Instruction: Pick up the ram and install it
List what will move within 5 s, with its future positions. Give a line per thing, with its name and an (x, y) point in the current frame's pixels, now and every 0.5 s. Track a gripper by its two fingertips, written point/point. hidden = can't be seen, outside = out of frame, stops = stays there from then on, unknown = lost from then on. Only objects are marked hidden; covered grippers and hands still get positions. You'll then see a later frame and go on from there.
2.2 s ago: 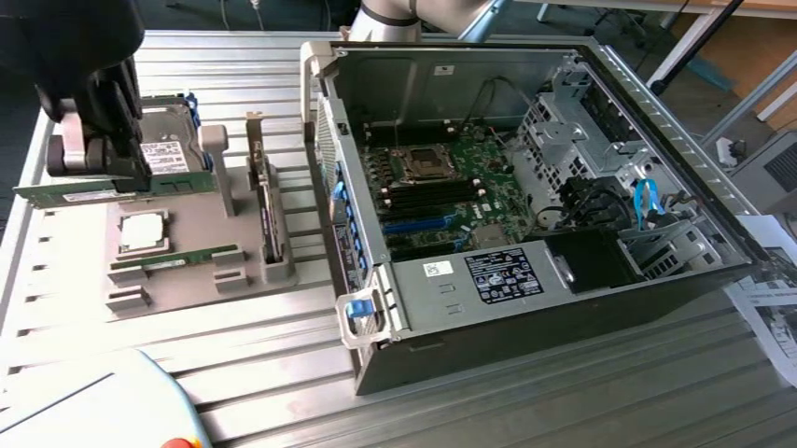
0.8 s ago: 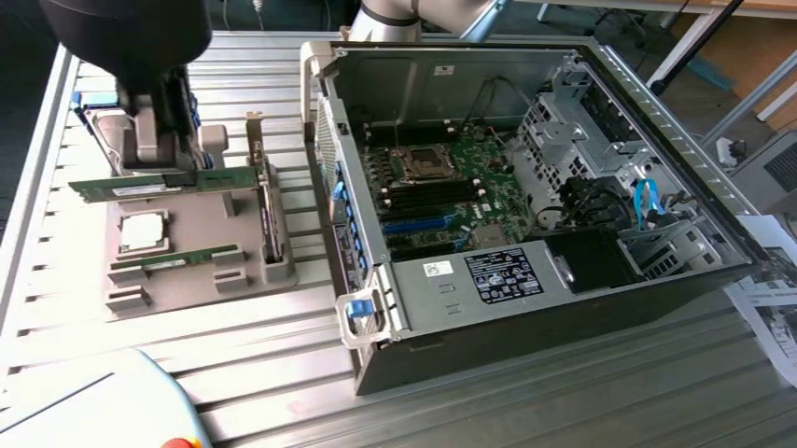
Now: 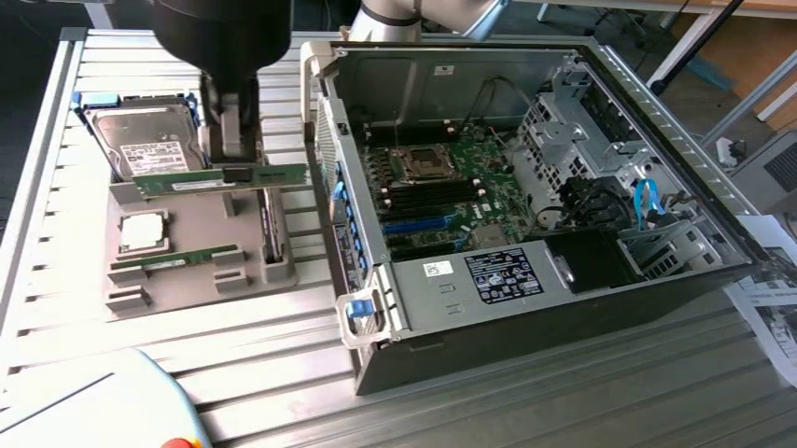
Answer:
green RAM stick: (220, 180) (247, 178) (273, 176) (305, 174) (338, 172) (364, 170) (395, 167) (419, 165) (442, 163) (468, 162) (495, 160)
black robot gripper: (238, 178)/(238, 172) (265, 176)/(265, 170) (291, 174)/(291, 168) (324, 171)/(324, 166) (357, 170)/(356, 165) (382, 168)/(381, 163) (412, 166)/(411, 161) (437, 164)/(436, 159) (461, 162)/(460, 157) (487, 160)/(485, 155) (513, 158)/(511, 154)

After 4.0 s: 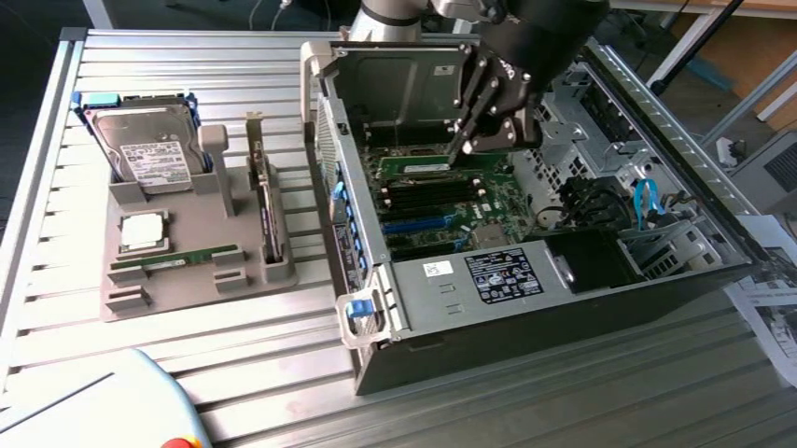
green RAM stick: (442, 163) (468, 162) (495, 160) (521, 159) (542, 158) (542, 158) (542, 158) (538, 158) (532, 159) (523, 160) (514, 162)
black robot gripper: (461, 162)/(460, 157) (487, 160)/(485, 155) (513, 158)/(511, 154) (538, 157)/(537, 152) (559, 156)/(558, 151) (559, 156)/(558, 151) (559, 156)/(558, 151) (555, 156)/(554, 151) (549, 157)/(548, 152) (540, 159)/(539, 154) (530, 161)/(529, 156)

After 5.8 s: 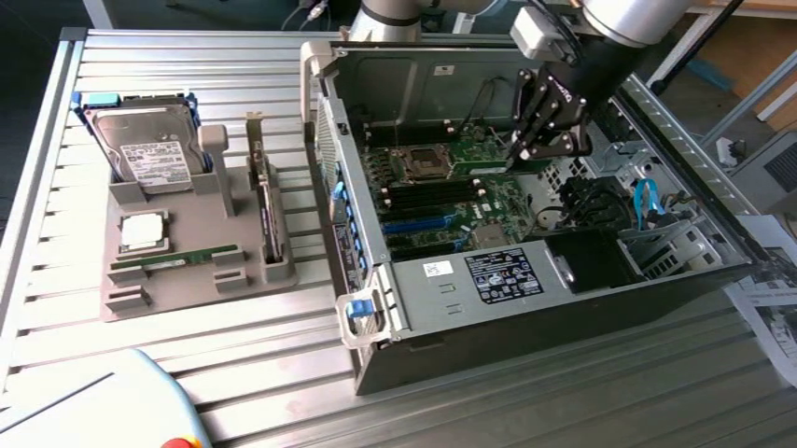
green RAM stick: (501, 167) (490, 167) (480, 167) (469, 170) (458, 174) (454, 176) (448, 181) (443, 184) (440, 188) stops
black robot gripper: (516, 165)/(514, 161) (505, 165)/(504, 161) (495, 166)/(493, 161) (483, 169)/(482, 164) (472, 172)/(471, 167) (467, 175)/(465, 170) (461, 179)/(460, 174) (456, 183)/(454, 178) (452, 187)/(451, 182) stops

